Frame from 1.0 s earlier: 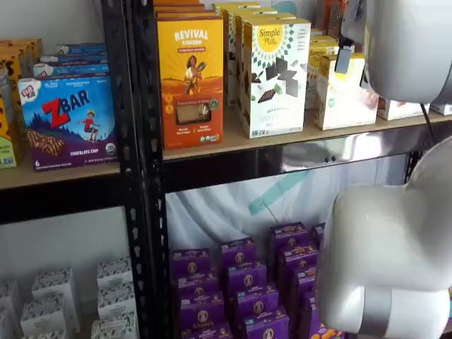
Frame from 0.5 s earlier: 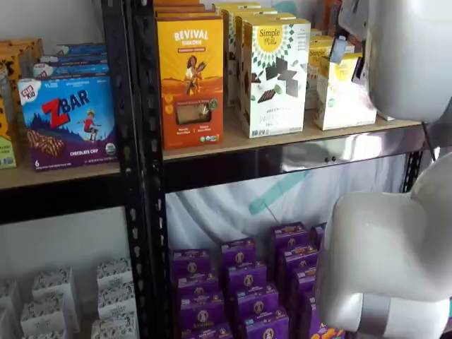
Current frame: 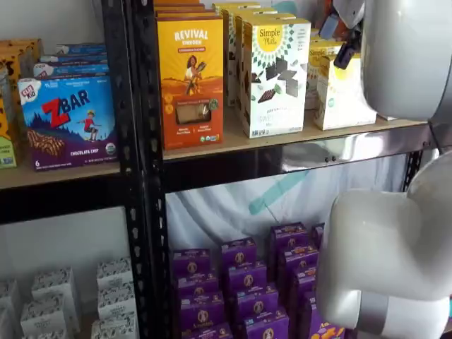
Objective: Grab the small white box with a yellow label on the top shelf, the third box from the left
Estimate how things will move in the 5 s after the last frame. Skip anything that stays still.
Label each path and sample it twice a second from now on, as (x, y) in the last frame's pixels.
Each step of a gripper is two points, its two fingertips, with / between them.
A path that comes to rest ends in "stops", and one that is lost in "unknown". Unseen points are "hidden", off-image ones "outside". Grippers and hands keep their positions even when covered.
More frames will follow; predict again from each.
robot gripper: (325, 37)/(339, 67) (327, 41)/(342, 70) (331, 53)/(350, 77) (333, 61)/(352, 82) (332, 64)/(352, 84) (332, 66)/(351, 85) (333, 69)/(349, 86) (336, 72)/(349, 87) (338, 74)/(348, 86) (340, 75)/(349, 86) (345, 76)/(354, 86)

